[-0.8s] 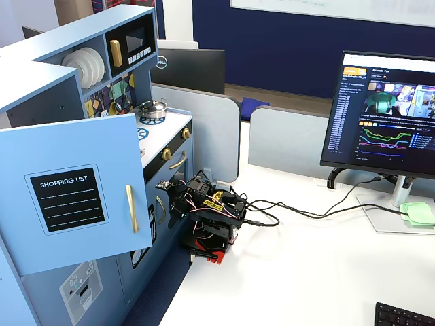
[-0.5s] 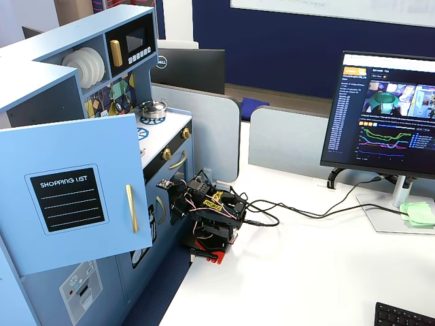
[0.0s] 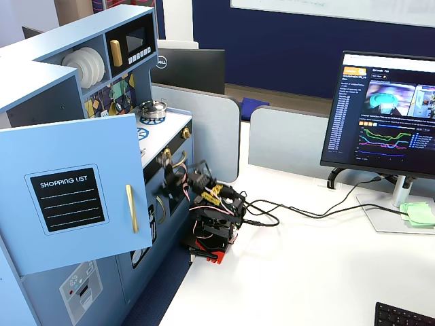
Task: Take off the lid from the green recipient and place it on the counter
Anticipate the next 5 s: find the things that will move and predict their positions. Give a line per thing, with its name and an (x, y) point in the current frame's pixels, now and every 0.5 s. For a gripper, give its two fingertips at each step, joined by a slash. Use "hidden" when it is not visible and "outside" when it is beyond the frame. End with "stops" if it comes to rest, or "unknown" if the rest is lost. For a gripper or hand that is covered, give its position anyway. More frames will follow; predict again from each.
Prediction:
green lid: hidden hidden hidden hidden hidden hidden (111, 107) (131, 110) (138, 119) (141, 129) (142, 135)
black robot gripper: (162, 195)/(160, 190) (149, 176)/(149, 170) (136, 157)/(138, 150) (124, 141)/(128, 133) (125, 142)/(128, 137) (125, 142)/(127, 138) (123, 118)/(125, 114) (139, 116)/(141, 114) (143, 123)/(148, 120) (143, 130)/(152, 128) (147, 146)/(156, 144)

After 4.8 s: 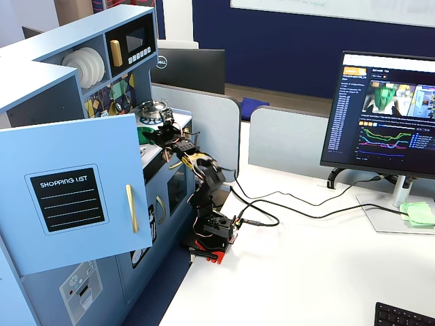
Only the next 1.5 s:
black robot gripper: (143, 134)/(154, 132) (152, 164)/(160, 162) (162, 194)/(166, 193) (171, 225)/(172, 223)

